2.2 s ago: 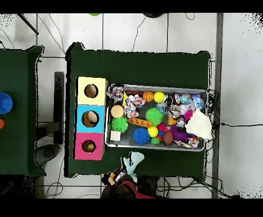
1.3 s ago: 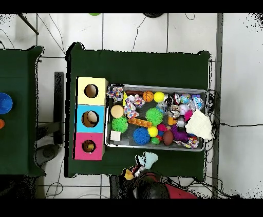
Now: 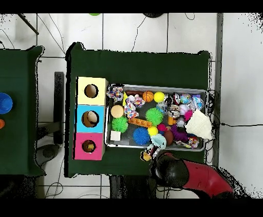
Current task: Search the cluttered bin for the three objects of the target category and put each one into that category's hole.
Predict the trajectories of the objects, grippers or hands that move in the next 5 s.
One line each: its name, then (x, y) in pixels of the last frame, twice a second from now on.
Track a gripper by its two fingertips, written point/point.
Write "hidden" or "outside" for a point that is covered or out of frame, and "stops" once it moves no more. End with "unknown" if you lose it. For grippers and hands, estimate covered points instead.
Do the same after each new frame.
tan plush animal toy: (147, 156) (149, 154) (152, 152) (155, 149) (157, 146) (156, 146) (156, 146) (157, 146) (150, 139) stops
gripper: (160, 152)/(160, 152) (162, 149)/(162, 149) (161, 149)/(161, 149) (165, 144)/(165, 144) (165, 143)/(165, 143) (162, 139)/(168, 143) (161, 139)/(167, 143) (163, 139)/(169, 143) (166, 134)/(172, 139) (167, 132)/(173, 137) (165, 134)/(171, 139)

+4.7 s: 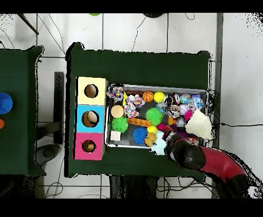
gripper: (167, 133)/(173, 137) (161, 135)/(167, 140) (151, 139)/(157, 143) (148, 139)/(154, 143) (150, 136)/(157, 140) (164, 130)/(171, 133) (177, 125)/(186, 128) (174, 125)/(182, 129) (167, 133)/(174, 136) (161, 137)/(168, 140) (153, 137)/(160, 141)

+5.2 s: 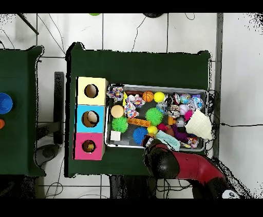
gripper: (150, 137)/(157, 141) (144, 136)/(151, 140) (142, 136)/(149, 139) (144, 139)/(151, 142) (149, 137)/(155, 140) (150, 135)/(157, 139) (150, 136)/(157, 139) (150, 137)/(157, 140) (149, 141)/(156, 145) (150, 141)/(157, 145) (154, 143)/(154, 143)

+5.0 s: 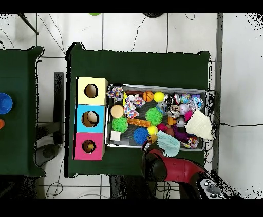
tan plush animal toy: (152, 139) (153, 139) (157, 138) (154, 135) (145, 130) (127, 131) (118, 134) (111, 137) (101, 140) (93, 142) (93, 141)
gripper: (154, 143)/(154, 143) (154, 143)/(154, 143) (159, 142)/(159, 142) (157, 140)/(157, 140) (146, 135)/(146, 135) (128, 135)/(128, 135) (120, 138)/(120, 138) (113, 142)/(113, 142) (103, 144)/(103, 144) (94, 147)/(95, 147) (95, 145)/(95, 145)

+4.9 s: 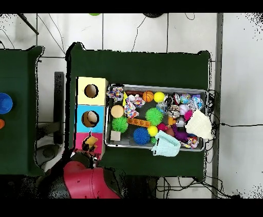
tan plush animal toy: (91, 142) (96, 140) (98, 137) (97, 138) (95, 137) (95, 137) (92, 142) (91, 146) stops
gripper: (94, 146)/(94, 146) (99, 144)/(99, 144) (101, 140)/(101, 140) (100, 141)/(100, 141) (98, 140)/(98, 140) (97, 140)/(98, 140) (95, 144)/(95, 144) (93, 150)/(93, 150) (92, 149)/(95, 150) (93, 148)/(101, 151) (92, 148)/(100, 151)

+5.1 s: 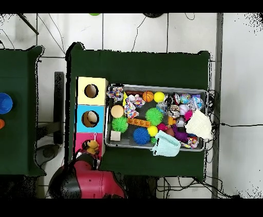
gripper: (92, 147)/(100, 150) (89, 146)/(97, 149) (85, 149)/(94, 152) (87, 152)/(87, 152) (89, 153)/(89, 153) (90, 154)/(90, 154) (90, 154)/(90, 154) (91, 151)/(91, 151) (91, 150)/(91, 150) (92, 150)/(92, 150) (94, 148)/(94, 148)

